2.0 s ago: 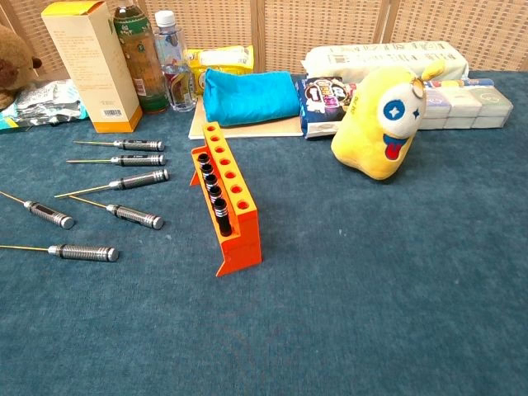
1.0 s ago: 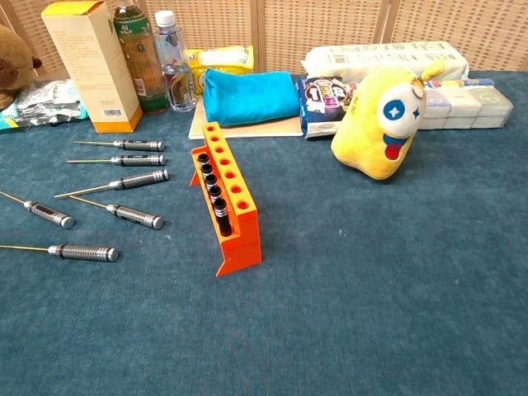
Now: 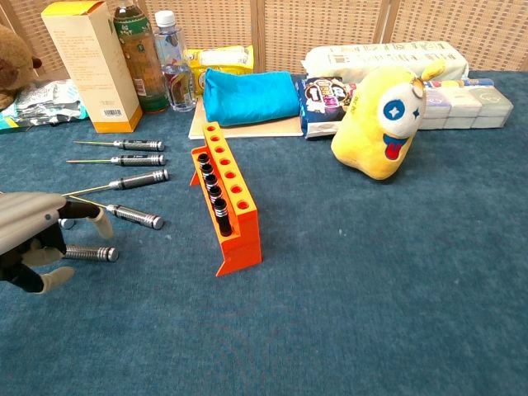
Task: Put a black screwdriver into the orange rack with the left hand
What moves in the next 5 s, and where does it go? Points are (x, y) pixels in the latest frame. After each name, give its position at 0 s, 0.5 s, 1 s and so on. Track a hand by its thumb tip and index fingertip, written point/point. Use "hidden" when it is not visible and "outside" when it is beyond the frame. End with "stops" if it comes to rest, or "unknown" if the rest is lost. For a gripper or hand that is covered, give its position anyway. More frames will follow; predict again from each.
black screwdriver: (68, 252) (68, 252) (68, 252) (68, 252) (68, 252) (68, 252) (68, 250) (69, 234) (65, 208) (82, 170) (99, 121)
black screwdriver: (41, 211) (41, 211) (41, 211) (41, 211) (41, 211) (41, 211) (41, 211) (43, 210) (48, 206) (53, 201) (54, 200)
five-fingered robot hand: (71, 271)/(108, 235) (79, 268)/(114, 238) (81, 266)/(111, 243) (83, 266)/(113, 243) (86, 266)/(116, 244) (87, 268)/(116, 246) (87, 267)/(111, 254) (79, 251)/(102, 243) (64, 213)/(88, 205) (66, 166)/(87, 151) (71, 107)/(91, 89)

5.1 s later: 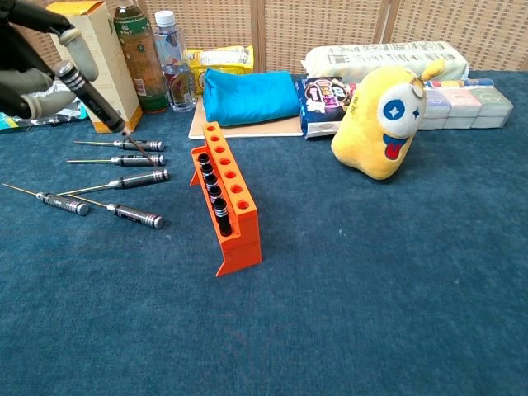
black screwdriver: (102, 111) (117, 70) (130, 63) (159, 92) (177, 109) (196, 97) (206, 82) (201, 88) (209, 94) (237, 101) (241, 96)
five-fingered robot hand: (72, 95)/(92, 76) (81, 45)/(101, 23) (93, 35)/(118, 14) (121, 64)/(148, 43) (144, 82)/(173, 64) (167, 68)/(194, 49) (176, 44)/(207, 28) (175, 48)/(206, 38) (186, 56)/(217, 48) (219, 63)/(248, 55) (219, 58)/(249, 49)

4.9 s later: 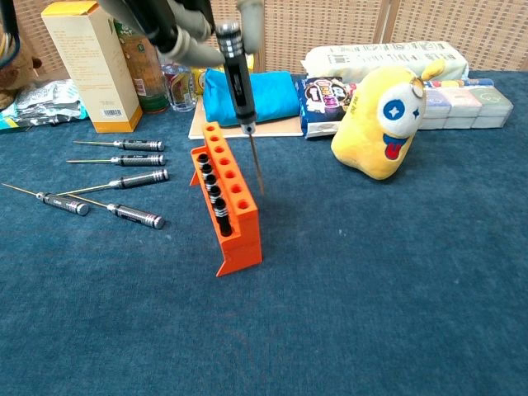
black screwdriver: (243, 96) (231, 98) (224, 104) (223, 111) (225, 121) (227, 136) (225, 151) (222, 163) (226, 181) (234, 184) (237, 184)
five-fingered robot hand: (222, 59)/(252, 49) (209, 58)/(239, 50) (202, 65)/(232, 58) (203, 74)/(233, 68) (206, 86)/(236, 79) (208, 102)/(237, 97) (206, 120)/(234, 115) (203, 134)/(230, 129) (211, 156)/(238, 152) (219, 160)/(245, 157) (219, 162)/(251, 147)

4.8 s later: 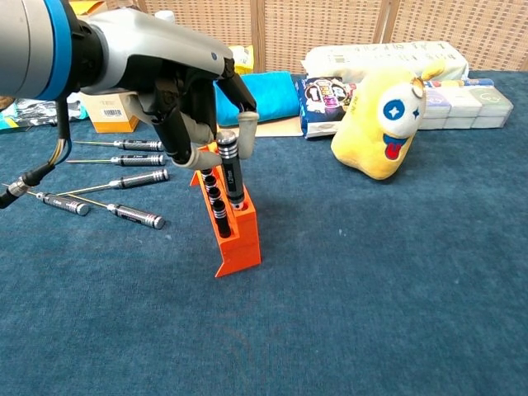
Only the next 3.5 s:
black screwdriver: (234, 184) (242, 184) (246, 184) (246, 184) (245, 184) (243, 186) stops
five-fingered robot hand: (219, 160)/(245, 156) (217, 165)/(260, 134) (225, 148)/(278, 98) (252, 120)/(301, 63) (271, 121)/(314, 70) (261, 125)/(306, 78) (219, 106)/(254, 64) (171, 86)/(186, 59)

